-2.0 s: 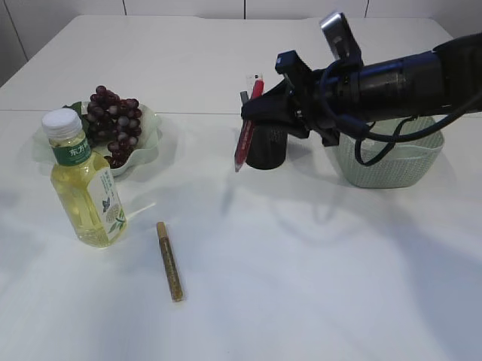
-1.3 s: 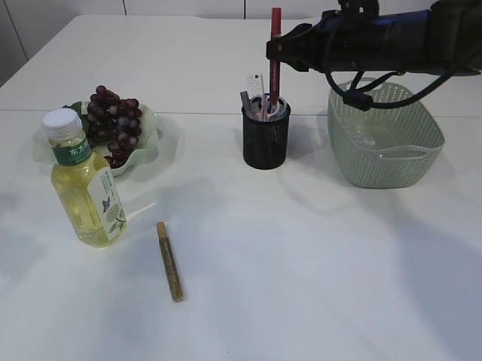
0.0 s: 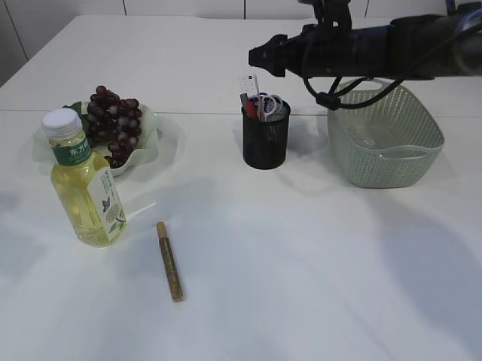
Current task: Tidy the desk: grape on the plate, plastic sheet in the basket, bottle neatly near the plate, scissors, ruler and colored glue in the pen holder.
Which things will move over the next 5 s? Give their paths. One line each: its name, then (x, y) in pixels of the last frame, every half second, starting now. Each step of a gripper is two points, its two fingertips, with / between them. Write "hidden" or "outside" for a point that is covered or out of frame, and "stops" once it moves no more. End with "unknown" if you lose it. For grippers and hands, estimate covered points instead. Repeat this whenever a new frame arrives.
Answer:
robot's right gripper: (253, 56)/(273, 57) (256, 70)/(279, 74) (194, 151)/(224, 146) (170, 169)/(198, 163) (143, 206)/(170, 198) (149, 237)/(175, 229) (152, 246)/(177, 239) (159, 262)/(182, 254) stops

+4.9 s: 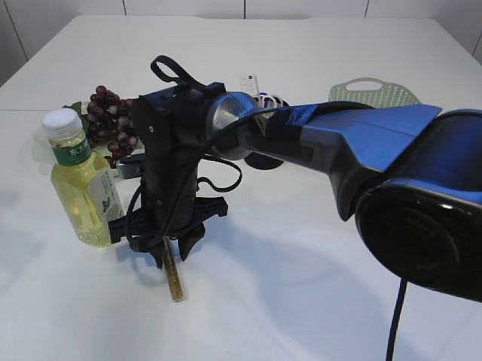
gold glitter glue pen: (169, 262) (173, 260) (173, 260) (175, 231) (204, 161) (251, 79) (259, 53) (258, 67) (261, 68) (271, 57) (284, 47)
robot's right gripper: (160, 262)/(182, 254) (166, 260)/(180, 256) (170, 259)/(175, 257) (170, 243)/(175, 242) (211, 140)/(216, 141) (261, 63)/(265, 64) (258, 47)/(262, 46) (256, 59)/(259, 59) (257, 89)/(260, 89) (283, 32)/(286, 32) (301, 44)/(305, 45)

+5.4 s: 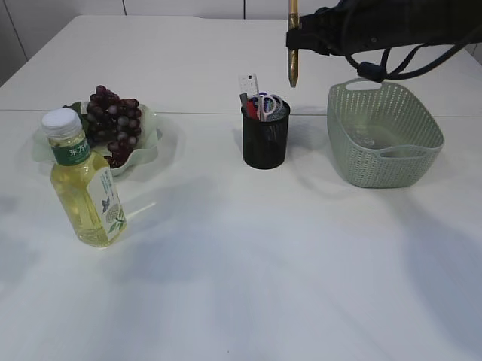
gold glitter glue pen: (293, 41) (278, 72) (273, 80) (269, 100) (266, 129) stops
robot's right gripper: (291, 40)/(294, 40) (275, 74)/(278, 74) (272, 66)/(275, 66) (262, 86)/(275, 85) (267, 63)/(284, 64) (368, 63)/(395, 62) (458, 110)/outside outside outside stops

